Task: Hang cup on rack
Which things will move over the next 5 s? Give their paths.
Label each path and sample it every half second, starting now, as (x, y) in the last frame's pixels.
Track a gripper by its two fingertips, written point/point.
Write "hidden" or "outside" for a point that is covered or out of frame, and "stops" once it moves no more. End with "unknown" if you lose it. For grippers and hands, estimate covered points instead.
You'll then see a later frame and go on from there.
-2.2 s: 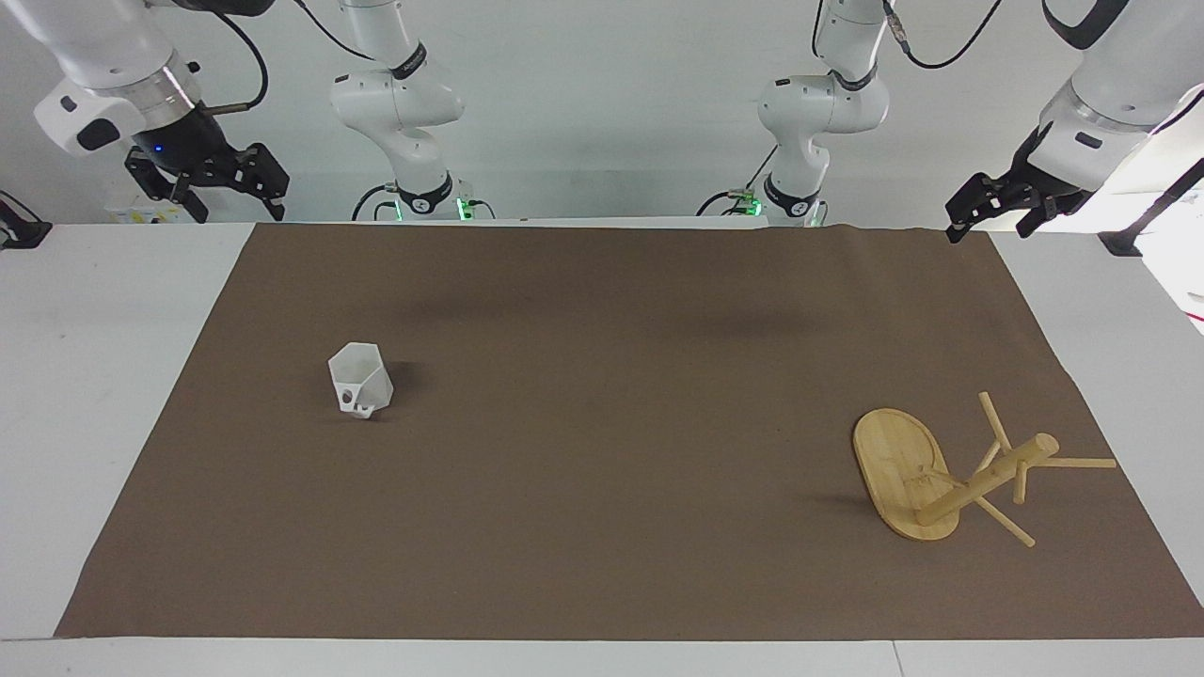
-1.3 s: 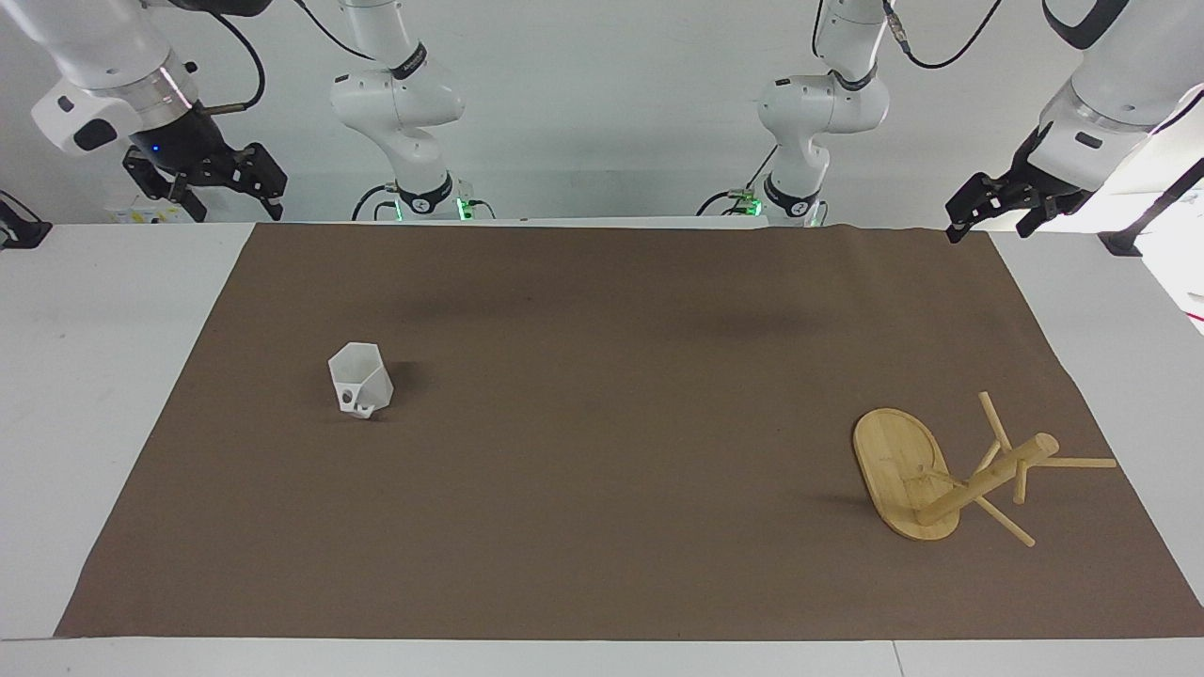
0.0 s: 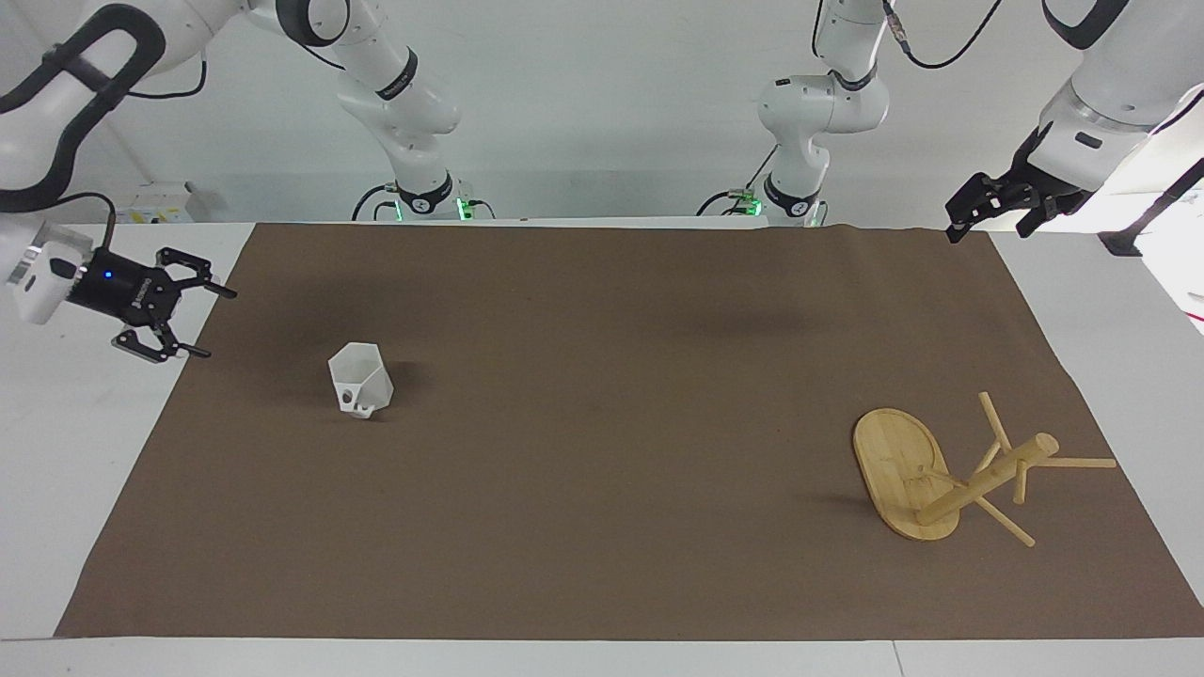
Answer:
white faceted cup: (359, 380) (359, 380) (359, 380) (359, 380) (360, 379) (366, 376) (378, 370) (413, 373) (488, 379) (607, 376) (653, 367)
robot's left gripper: (957, 236)/(1021, 230) (957, 236)/(1021, 230) (957, 236)/(1021, 230) (957, 236)/(1022, 230) (956, 237)/(1020, 231) (955, 237)/(1020, 231) (955, 237)/(1020, 231) (955, 238)/(1020, 232) (866, 279)/(921, 262) (756, 317)/(801, 293) (708, 348)/(747, 318)
robot's right gripper: (211, 355)/(234, 300) (303, 398)/(310, 351) (332, 395)/(338, 353) (352, 404)/(358, 361) (361, 402)/(367, 360) (370, 399)/(375, 357) (387, 394)/(388, 360) (412, 394)/(412, 360) (502, 411)/(502, 372) (615, 404)/(614, 362) (661, 392)/(660, 352)

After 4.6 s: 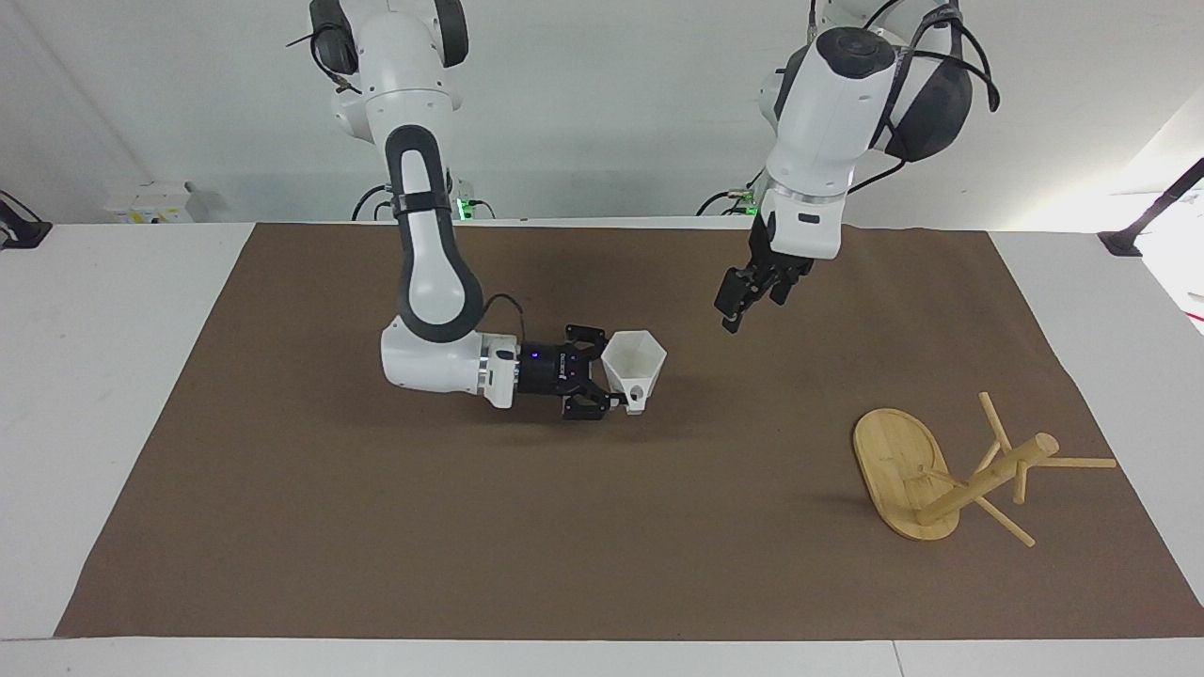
white faceted cup: (634, 369) (660, 367) (665, 368) (668, 370) (690, 386) (756, 428) (840, 465) (867, 451) (886, 448) (898, 456) (913, 462)
robot's left gripper: (733, 328)/(775, 302) (699, 347)/(739, 317) (673, 349)/(714, 322) (680, 349)/(688, 344) (696, 355)/(698, 353) (754, 403)/(756, 401) (842, 434)/(842, 433) (852, 418)/(853, 417) (891, 421)/(892, 420) (894, 426)/(895, 425) (910, 436)/(911, 435)
robot's right gripper: (637, 397)/(635, 355) (661, 394)/(660, 353) (664, 394)/(664, 354) (665, 396)/(665, 356) (663, 401)/(665, 357) (596, 420)/(600, 367) (451, 412)/(461, 356) (323, 344)/(361, 291) (244, 230)/(313, 203) (226, 198)/(300, 196) (214, 190)/(284, 193)

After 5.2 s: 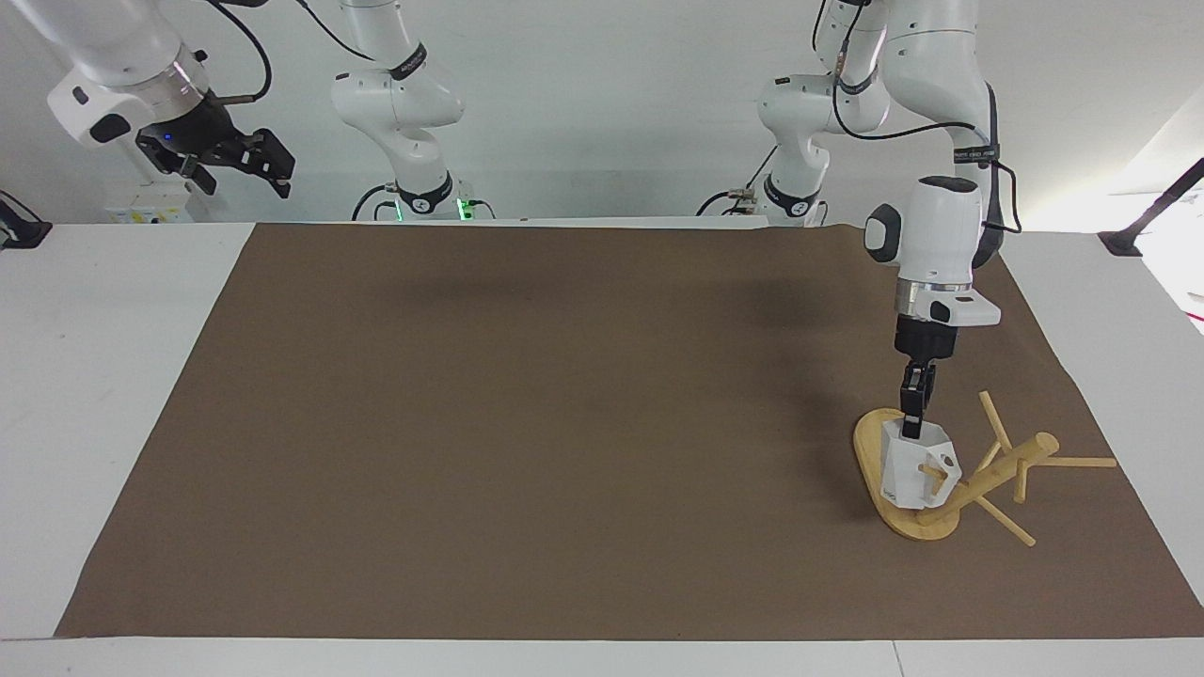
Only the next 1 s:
white faceted cup: (918, 464) (925, 490) (926, 489)
robot's left gripper: (913, 436)/(914, 435) (903, 435)/(911, 416) (917, 335)/(947, 308)

